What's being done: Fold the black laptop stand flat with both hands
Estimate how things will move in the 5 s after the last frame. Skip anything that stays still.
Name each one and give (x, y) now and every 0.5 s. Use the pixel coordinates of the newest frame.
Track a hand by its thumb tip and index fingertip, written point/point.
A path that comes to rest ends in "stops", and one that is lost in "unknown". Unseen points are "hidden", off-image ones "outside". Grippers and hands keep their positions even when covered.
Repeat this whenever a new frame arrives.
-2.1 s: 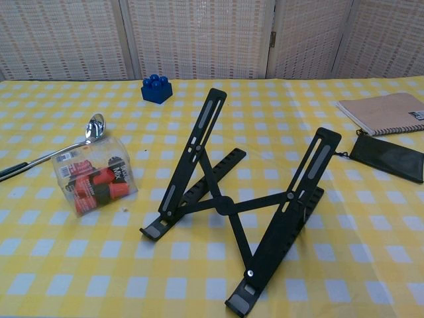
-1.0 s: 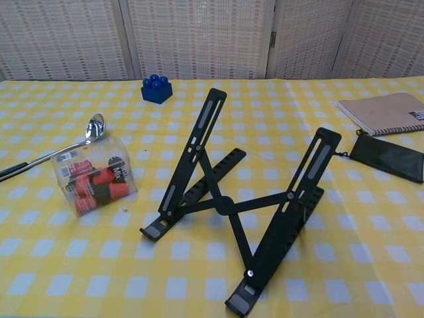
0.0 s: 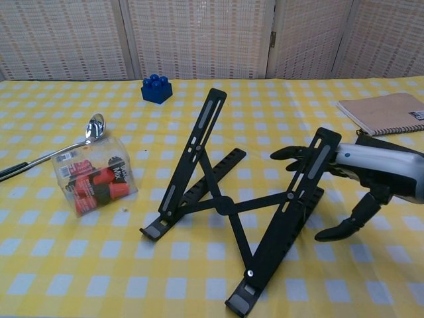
black laptop stand: (237, 202) (215, 184) (196, 167) (190, 166) (182, 172) (179, 176) stops
right robot hand: (316, 237)/(271, 156) (273, 196)/(240, 125) (254, 169)/(228, 108) (248, 181)/(214, 115) (238, 220)/(186, 134) (227, 234)/(175, 145) (229, 211)/(189, 139) (234, 205)/(200, 147) (235, 217)/(205, 165) (235, 221)/(203, 162) (233, 201)/(188, 125)

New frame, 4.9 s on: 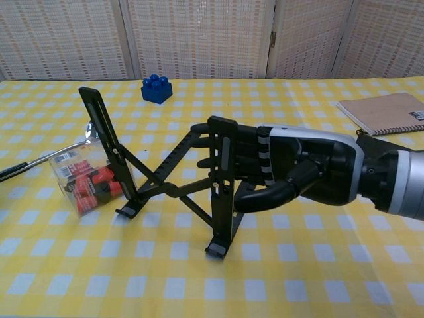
left robot hand: outside (14, 155)/(32, 109) (83, 152)/(115, 115) (112, 166)/(132, 144) (117, 167)/(130, 153) (119, 167)/(129, 156) (120, 166)/(127, 157) (119, 168)/(129, 154) (111, 172)/(136, 134) (78, 155)/(111, 103) (44, 136)/(78, 80)
right robot hand: (234, 203)/(191, 129) (237, 190)/(181, 108) (263, 168)/(197, 83) (264, 167)/(204, 87) (264, 165)/(207, 87) (266, 164)/(211, 87) (270, 164)/(214, 88) (275, 169)/(218, 91) (284, 187)/(224, 101) (286, 215)/(230, 118) (240, 199)/(210, 109)

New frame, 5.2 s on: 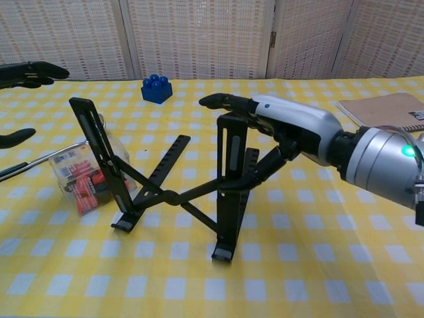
black laptop stand: (178, 184) (189, 182) (194, 190) (194, 190) (194, 190) (194, 190) (194, 190) (194, 190) (196, 191) (206, 196) (214, 199)
clear plastic box of red and black pieces: (93, 175) (93, 175) (93, 175) (93, 174) (85, 172) (44, 169) (25, 168) stops
left robot hand: (34, 131)/(68, 75) (39, 129)/(74, 75) (67, 151)/(105, 90) (113, 176)/(152, 112) (119, 173)/(145, 118) (79, 162)/(105, 111) (85, 159)/(116, 109) (119, 169)/(154, 121) (133, 185)/(171, 137) (149, 199)/(191, 145) (152, 186)/(191, 132)
right robot hand: (219, 187)/(200, 102) (268, 128)/(262, 46) (300, 114)/(287, 21) (305, 123)/(285, 26) (307, 126)/(286, 30) (308, 133)/(284, 34) (313, 169)/(276, 68) (314, 208)/(263, 112) (312, 215)/(260, 122) (316, 209)/(265, 116) (317, 195)/(263, 115)

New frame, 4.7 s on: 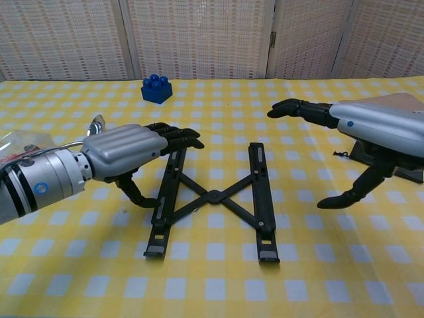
black laptop stand: (214, 199) (214, 199) (214, 199) (214, 199) (211, 199) (205, 202) (201, 208) (198, 209) (197, 209) (195, 208) (195, 206)
left robot hand: (158, 203)/(203, 146) (147, 172)/(181, 119) (155, 175)/(189, 122) (159, 178)/(194, 125) (160, 180)/(195, 127) (164, 185)/(201, 131) (167, 186)/(204, 130) (138, 164)/(168, 104) (120, 158)/(146, 98) (112, 160)/(138, 100) (108, 159)/(134, 99)
right robot hand: (318, 205)/(268, 114) (315, 187)/(259, 115) (294, 198)/(253, 151) (278, 208)/(245, 176) (267, 214)/(231, 183) (251, 218)/(215, 187) (235, 227)/(192, 195) (235, 244)/(161, 198) (230, 238)/(150, 206) (223, 234)/(152, 210) (212, 228)/(167, 209)

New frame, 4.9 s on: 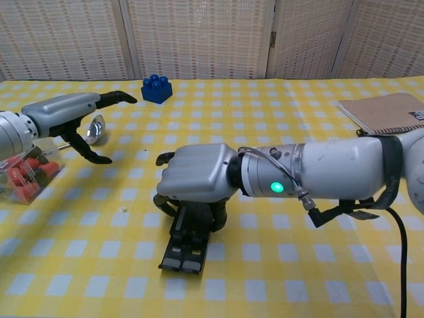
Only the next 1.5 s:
left robot hand: (111, 162)/(136, 101) (98, 150)/(123, 89) (18, 131)/(35, 65) outside
right robot hand: (213, 229)/(175, 215) (211, 225)/(136, 189) (321, 149)/(268, 77) outside

